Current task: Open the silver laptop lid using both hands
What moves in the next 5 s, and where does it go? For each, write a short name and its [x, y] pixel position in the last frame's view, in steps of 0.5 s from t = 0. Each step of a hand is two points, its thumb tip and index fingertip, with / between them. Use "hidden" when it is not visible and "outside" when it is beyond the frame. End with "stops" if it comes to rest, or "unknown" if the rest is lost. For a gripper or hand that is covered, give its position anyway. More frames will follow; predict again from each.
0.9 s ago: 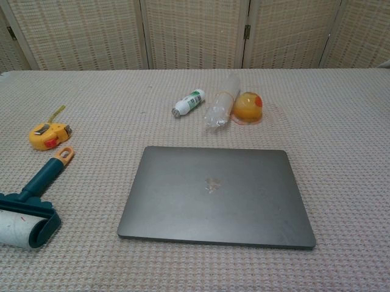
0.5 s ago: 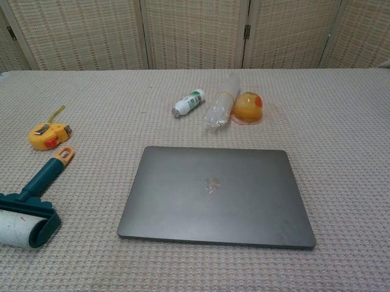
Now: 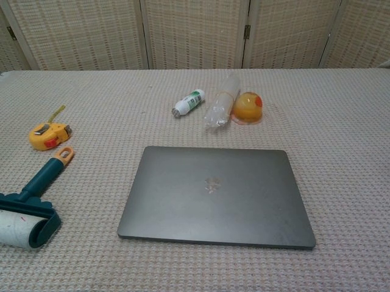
silver laptop: [216, 196] [216, 196] [216, 196] [216, 196] [215, 195] [212, 191] [209, 185] [207, 178] [206, 174] stops
left robot hand: outside outside outside outside outside outside outside [9, 214]/[54, 147] [37, 232]/[87, 178] [80, 233]/[128, 190] [112, 228]/[155, 192]
right robot hand: outside [318, 222]/[258, 144] [266, 243]/[206, 172] [228, 251]/[170, 189] [214, 246]/[161, 188] [203, 238]/[155, 191] [200, 225]/[154, 186] [198, 208]/[153, 175] [196, 195]/[151, 163] [197, 188]/[153, 157] [197, 185]/[153, 154]

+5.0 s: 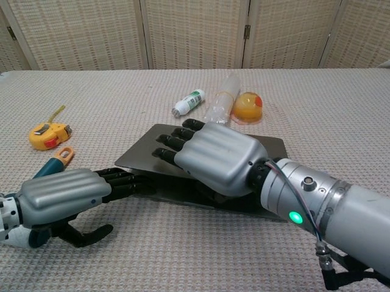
silver laptop: [207, 171] [209, 167] [211, 165] [212, 164] [212, 164] [216, 159] [219, 146] [219, 132] [219, 122] [219, 117] [219, 115]
left robot hand: [112, 228]/[155, 192] [117, 228]/[159, 195] [119, 227]/[160, 196] [119, 226]/[160, 196] [118, 225]/[159, 196] [119, 225]/[160, 196] [120, 226]/[161, 198] stops
right robot hand: [197, 185]/[153, 154] [199, 188]/[156, 157] [204, 190]/[162, 159] [211, 190]/[169, 159] [218, 179]/[175, 147] [229, 146]/[187, 109] [245, 113]/[204, 75] [259, 90]/[220, 54] [264, 67]/[229, 34] [268, 61]/[241, 25] [277, 52]/[256, 16]

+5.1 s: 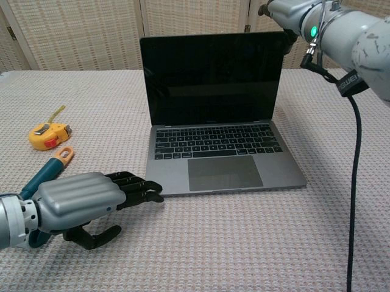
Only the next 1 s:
left robot hand: [119, 228]/[163, 200] [120, 223]/[163, 194] [87, 180]/[129, 146]
right robot hand: [279, 50]/[259, 14] [276, 46]/[255, 11] [304, 26]/[286, 0]

